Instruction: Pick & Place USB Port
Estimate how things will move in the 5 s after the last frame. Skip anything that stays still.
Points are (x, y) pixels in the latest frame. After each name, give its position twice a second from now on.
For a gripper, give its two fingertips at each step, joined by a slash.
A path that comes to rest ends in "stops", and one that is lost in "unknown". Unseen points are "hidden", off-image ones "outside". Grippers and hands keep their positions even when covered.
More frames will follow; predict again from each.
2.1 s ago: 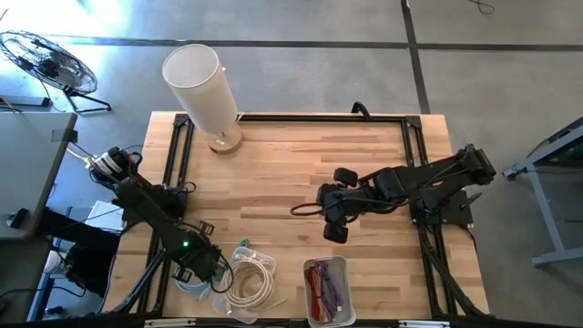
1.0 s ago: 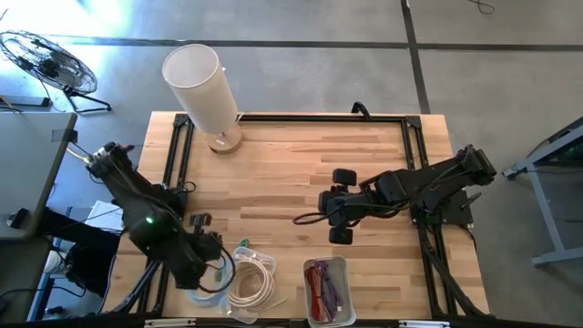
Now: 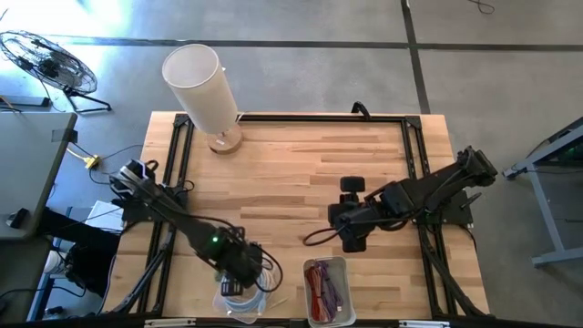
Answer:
light blue coiled cable: (244, 291) (256, 297) (277, 282) (284, 280) stops
white coiled cable: (248, 285) (255, 290) (274, 276) (283, 273) stops
clear plastic container: (244, 287) (251, 292) (271, 276) (280, 275) stops
grey plastic container: (329, 292) (329, 292) (342, 286) (348, 283) stops
red cable bundle: (316, 293) (316, 293) (329, 288) (335, 284) stops
purple cable bundle: (329, 288) (329, 288) (341, 284) (349, 280) stops
robot's left gripper: (242, 264)/(242, 268) (261, 277)/(261, 281) (278, 261)/(278, 264) (283, 263)/(283, 266) (278, 257)/(278, 270) (255, 240)/(256, 255) (229, 237)/(237, 250) (226, 245)/(234, 257) (227, 247)/(234, 260) (227, 253)/(234, 265) (227, 258)/(228, 259)

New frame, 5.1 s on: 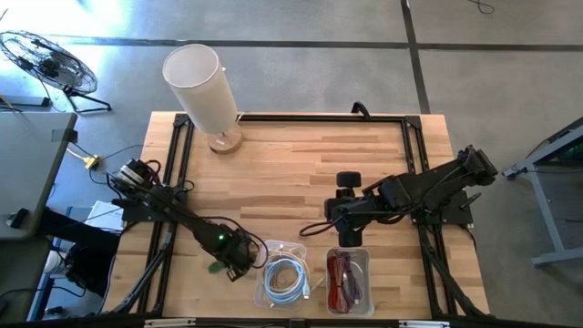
green cable bundle: (229, 256) (240, 238) (280, 203) (301, 194) (304, 193) (322, 189) (349, 210) (354, 248) (345, 267) (342, 271) (347, 274)
robot's left gripper: (227, 258)/(227, 259) (241, 238)/(241, 239) (284, 208)/(284, 208) (305, 198)/(305, 198) (308, 198)/(308, 198) (306, 193)/(304, 201) (287, 182)/(286, 191) (283, 182)/(282, 191) (279, 195)/(277, 204) (277, 207)/(274, 215) (275, 207)/(272, 215)
robot's right gripper: (332, 215)/(332, 205) (333, 215)/(332, 203) (330, 229)/(323, 214) (316, 201)/(314, 186) (302, 205)/(299, 192) (312, 189)/(312, 188) (354, 203)/(354, 203) (348, 251)/(348, 250) (341, 261)/(341, 261) (342, 263)/(342, 263) (356, 274)/(357, 273)

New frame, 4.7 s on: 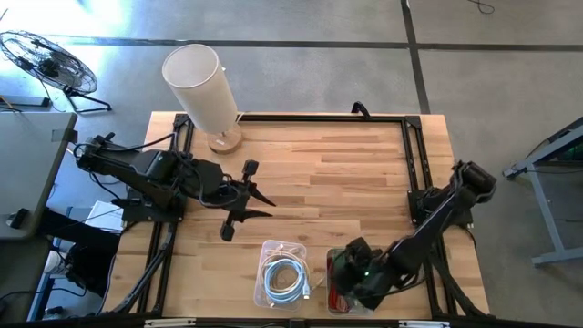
green cable bundle: (343, 272) (350, 276) (355, 278) stops
robot's left gripper: (276, 207)/(273, 215) (275, 206)/(271, 214) (270, 205)/(266, 213) (240, 173)/(240, 173) (210, 147)/(210, 147) (221, 163)/(221, 163) (227, 177)/(227, 177) (230, 183)/(230, 183) (230, 187)/(230, 188) stops
robot's right gripper: (342, 272)/(342, 272) (350, 271)/(355, 269) (329, 260)/(336, 253) (334, 180)/(334, 180) (372, 140)/(372, 140) (360, 155)/(360, 155) (354, 169)/(354, 169) (352, 180)/(352, 180) (351, 185)/(351, 185) stops

